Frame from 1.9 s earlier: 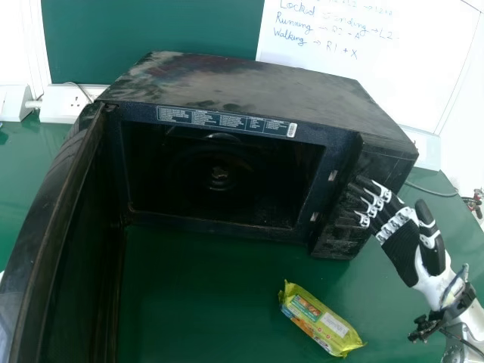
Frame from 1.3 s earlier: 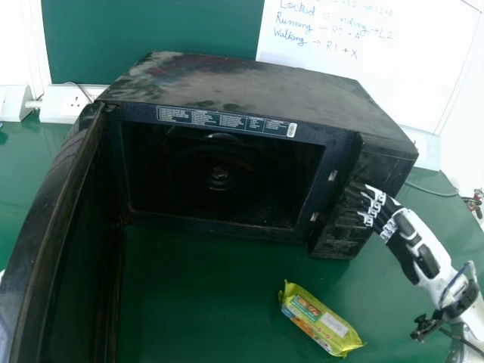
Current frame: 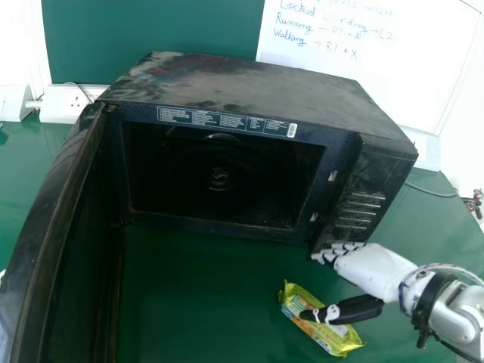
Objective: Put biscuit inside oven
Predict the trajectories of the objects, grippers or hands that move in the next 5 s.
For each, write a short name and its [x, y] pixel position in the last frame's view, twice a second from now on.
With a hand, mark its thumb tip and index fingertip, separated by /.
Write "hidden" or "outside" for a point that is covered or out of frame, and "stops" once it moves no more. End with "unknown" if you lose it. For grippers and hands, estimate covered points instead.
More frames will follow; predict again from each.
yellow-green biscuit packet: [319, 318] [319, 318] [318, 319] [317, 320] [317, 320] [319, 318] [316, 317] [314, 314] [312, 311] [311, 309] [311, 306]
right robot hand: [300, 315]/[309, 257] [304, 329]/[314, 276] [300, 328]/[313, 278] [295, 324]/[311, 276] [295, 328]/[310, 282] [294, 338]/[307, 289] [289, 343]/[303, 293] [290, 332]/[302, 290] [291, 322]/[301, 286] [292, 316]/[301, 283] [291, 313]/[302, 281]

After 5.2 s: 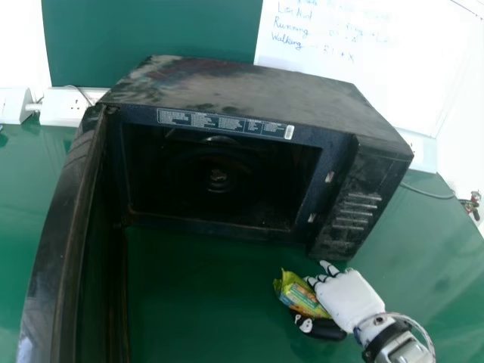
yellow-green biscuit packet: [311, 306] [297, 289] [282, 272] [264, 252] [239, 225] [226, 201] [221, 185] [227, 181] [235, 179] [241, 177] [240, 175]
right robot hand: [291, 312]/[302, 281] [276, 296]/[291, 263] [262, 281]/[280, 246] [243, 262]/[264, 225] [219, 237]/[240, 201] [205, 210]/[227, 178] [200, 188]/[222, 161] [204, 181]/[227, 159] [211, 179]/[234, 160] [216, 175]/[240, 160] [214, 172]/[238, 157]

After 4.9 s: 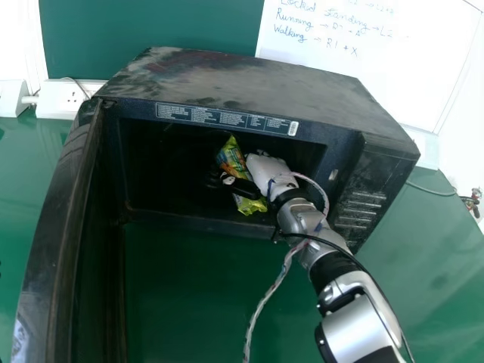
right robot hand: [215, 172]/[239, 158] [213, 171]/[236, 155] [219, 168]/[242, 154] [220, 167]/[244, 152] [218, 163]/[239, 142] [221, 158]/[245, 135] [224, 162]/[246, 136] [227, 169]/[245, 138] [230, 176]/[244, 141] [244, 194]/[256, 154] [266, 210]/[274, 164]

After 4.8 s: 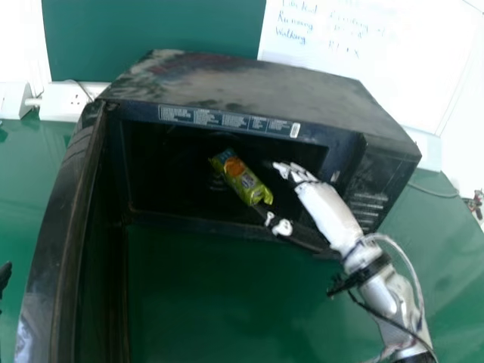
black microwave oven door: [77, 257] [77, 257] [77, 257] [77, 257] [77, 257] [77, 257] [93, 259] [103, 260] [115, 261] [134, 261] [149, 260]
left robot hand: [0, 340]/[9, 264] [0, 339]/[10, 263] [0, 337]/[10, 261] [0, 334]/[10, 260] [1, 327]/[10, 257] [4, 342]/[21, 258] [7, 360]/[44, 276] [23, 361]/[65, 288] [45, 361]/[88, 293] [69, 361]/[117, 295] [86, 361]/[136, 294]
right robot hand: [253, 206]/[265, 163] [284, 215]/[288, 165] [356, 199]/[324, 163] [420, 187]/[360, 166] [439, 188]/[383, 179] [434, 194]/[389, 185] [446, 189]/[403, 181] [443, 190]/[404, 180] [443, 188]/[404, 179] [444, 185]/[403, 177] [443, 183]/[401, 176]

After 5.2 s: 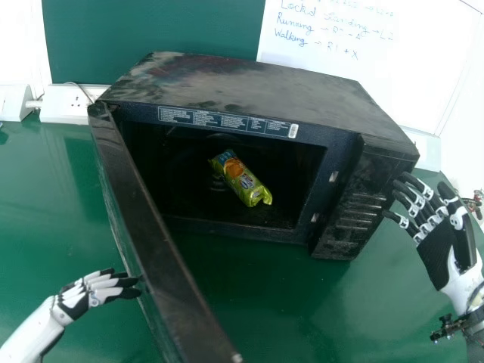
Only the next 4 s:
black microwave oven door: [154, 259] [172, 253] [191, 245] [207, 233] [221, 215] [226, 199] [226, 189] [226, 182] [225, 177]
left robot hand: [91, 361]/[141, 293] [106, 361]/[156, 278] [125, 355]/[172, 265] [140, 335]/[188, 251] [157, 306]/[209, 229] [187, 283]/[241, 225] [218, 254]/[265, 218] [244, 231]/[281, 210] [259, 222]/[289, 208]
right robot hand: [442, 183]/[401, 175] [445, 181]/[401, 175] [446, 181]/[401, 176] [446, 181]/[401, 176] [450, 180]/[402, 177] [445, 182]/[402, 176] [449, 182]/[403, 176] stops

